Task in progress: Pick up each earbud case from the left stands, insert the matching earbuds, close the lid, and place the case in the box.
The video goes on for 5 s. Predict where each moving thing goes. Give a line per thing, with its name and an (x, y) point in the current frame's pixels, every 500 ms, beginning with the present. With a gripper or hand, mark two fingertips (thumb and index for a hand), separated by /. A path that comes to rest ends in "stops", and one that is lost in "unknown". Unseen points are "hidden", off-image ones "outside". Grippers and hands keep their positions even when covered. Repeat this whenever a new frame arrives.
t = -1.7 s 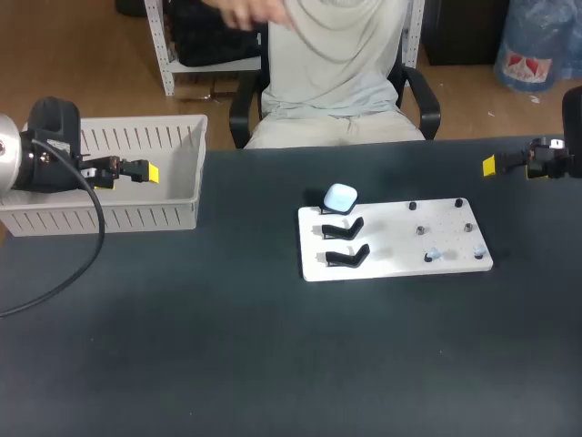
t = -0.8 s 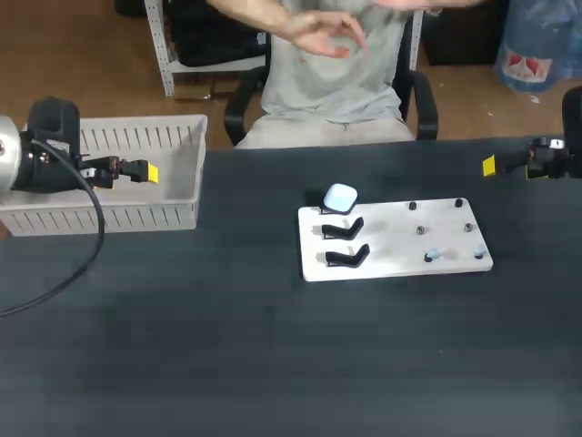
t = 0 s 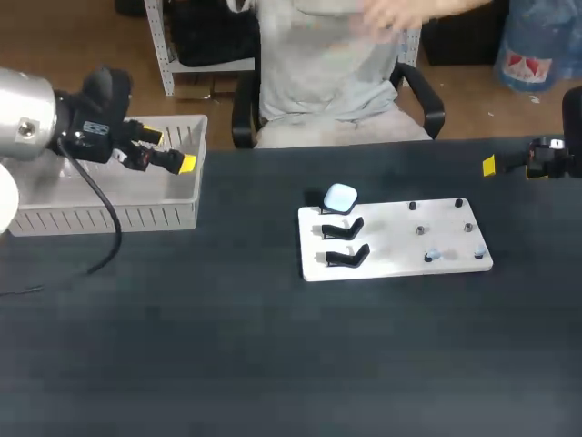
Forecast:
hand on the left: outside outside outside outside outside outside outside (376, 89)/(371, 72) outside (236, 82)/(221, 96) outside
hand on the right: (377, 36)/(359, 23) outside outside outside outside outside (329, 16)/(309, 7) (451, 9)/(471, 5) outside (402, 71)/(400, 84) outside
robot's left gripper: (161, 139)/(191, 162) (218, 136)/(229, 175) (261, 156)/(264, 191) (292, 174)/(295, 202) (313, 183)/(315, 204) (324, 186)/(325, 207) (331, 191)/(331, 209) (337, 194)/(337, 207) (339, 195)/(339, 208) (340, 197)/(340, 208) (339, 195)/(339, 203)

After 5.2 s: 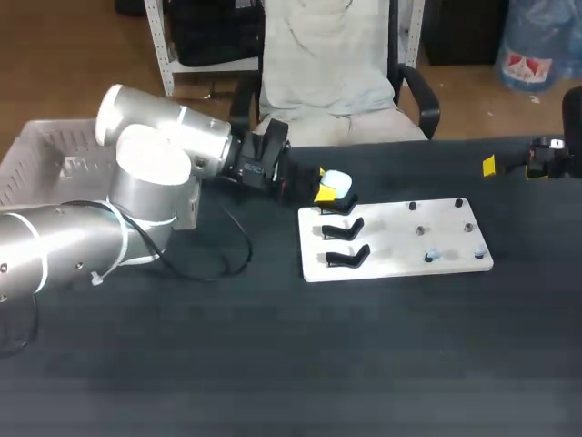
light blue earbud case: (336, 185) (330, 156) (325, 155) (324, 155) (326, 157) (336, 161) (345, 165) stops
hand on the left: outside outside (62, 3)/(31, 15) outside outside outside outside outside (319, 76)/(316, 86) (319, 78)/(316, 91) (314, 97)/(310, 109)
hand on the right: outside outside outside outside (405, 44)/(384, 27) outside outside outside (340, 75)/(343, 87) (343, 64)/(342, 80) (366, 95)/(370, 108)
robot's left gripper: (336, 184)/(336, 192) (333, 156)/(332, 165) (328, 154)/(327, 164) (326, 154)/(326, 164) (326, 154)/(326, 164) (342, 159)/(341, 169) (350, 164)/(350, 174) stops
robot's right gripper: (488, 171)/(529, 174) (488, 171)/(529, 174) (488, 171)/(529, 174) (488, 171)/(529, 174) (488, 171)/(529, 174) (475, 172)/(515, 171) (440, 186)/(478, 179) (401, 191)/(441, 182) (368, 183)/(407, 173) (352, 177)/(391, 168) (349, 174)/(388, 165)

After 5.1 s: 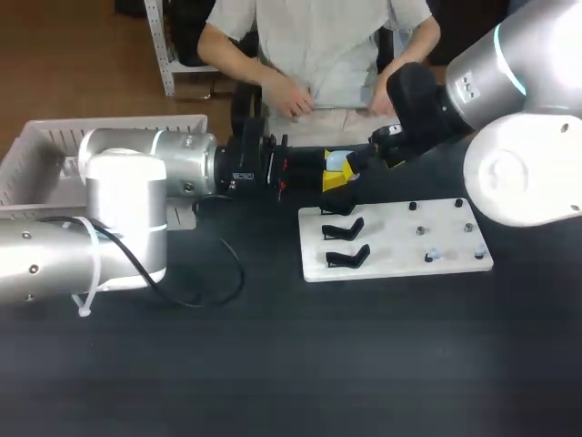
light blue earbud: (480, 250) (480, 250) (480, 250) (480, 250) (480, 250) (480, 250) (480, 250) (481, 250) (482, 249) (483, 249) (456, 215)
hand on the left: (313, 102)/(308, 113) (332, 73)/(332, 91) outside outside (136, 5)/(107, 14) outside outside outside outside (320, 111)/(350, 109) outside
hand on the right: (371, 104)/(376, 115) (388, 73)/(387, 92) (403, 27)/(394, 40) outside outside outside outside outside outside outside outside
robot's right gripper: (349, 174)/(388, 165) (350, 168)/(389, 160) (372, 147)/(412, 133) (441, 187)/(490, 169) (467, 239)/(520, 219) (479, 257)/(510, 246) (473, 255)/(495, 247) (477, 254)/(491, 249) (480, 256)/(490, 252) (479, 250)/(488, 246) (477, 224)/(487, 220)

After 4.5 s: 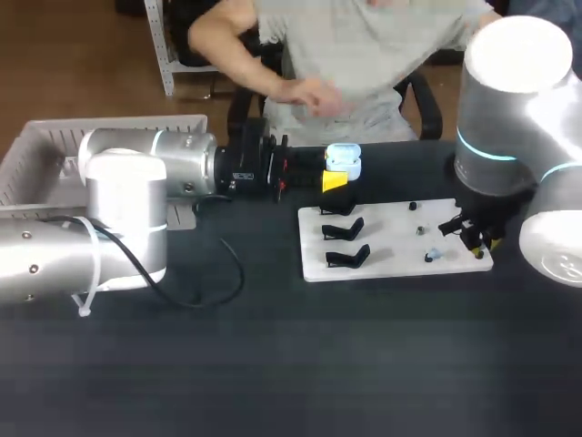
light blue earbud: (483, 249) (456, 215) (429, 182) (394, 163) (384, 160) (380, 154) (372, 146) (372, 145) (355, 148) (348, 150) (342, 152)
robot's right gripper: (479, 250)/(488, 246) (477, 224)/(487, 220) (439, 184)/(450, 179) (383, 165)/(394, 160) (376, 163)/(387, 158) (380, 159)/(391, 157) (372, 148)/(383, 149) (370, 144)/(380, 146) (355, 149)/(365, 152) (341, 147)/(350, 150) (342, 152)/(352, 155)

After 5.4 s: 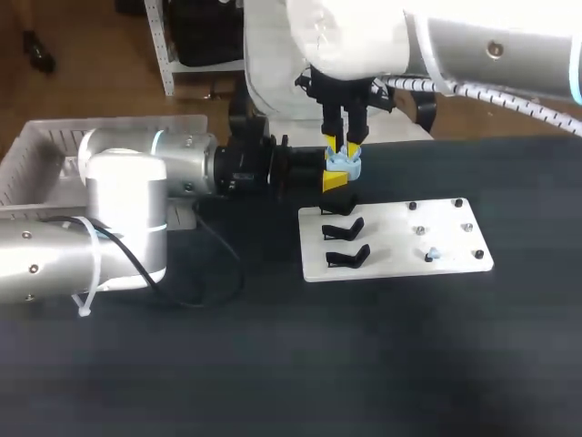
robot's right gripper: (344, 153)/(353, 156) (344, 154)/(354, 157) (346, 153)/(356, 156) (349, 155)/(358, 158) (348, 160)/(357, 163) (340, 148)/(373, 158) (379, 167)/(418, 169) (406, 220)/(438, 226) (423, 241)/(459, 250) (428, 252)/(454, 257) (430, 255)/(453, 258)

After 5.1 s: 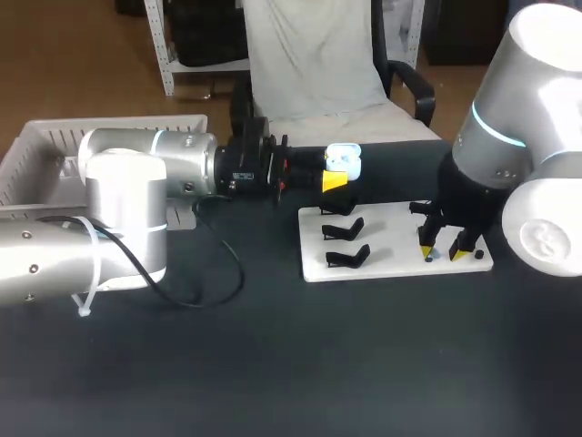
light blue earbud: (434, 254) (434, 254) (434, 254) (436, 254) (431, 240) (419, 204) (408, 169) (393, 146) (374, 142) (355, 137) (344, 135)
robot's right gripper: (430, 255)/(453, 258) (429, 256)/(448, 258) (431, 256)/(447, 258) (433, 257)/(444, 259) (433, 255)/(442, 256) (434, 233)/(444, 234) (425, 181)/(436, 181) (378, 150)/(390, 149) (363, 148)/(374, 147) (356, 143)/(367, 140) (337, 139)/(347, 135)

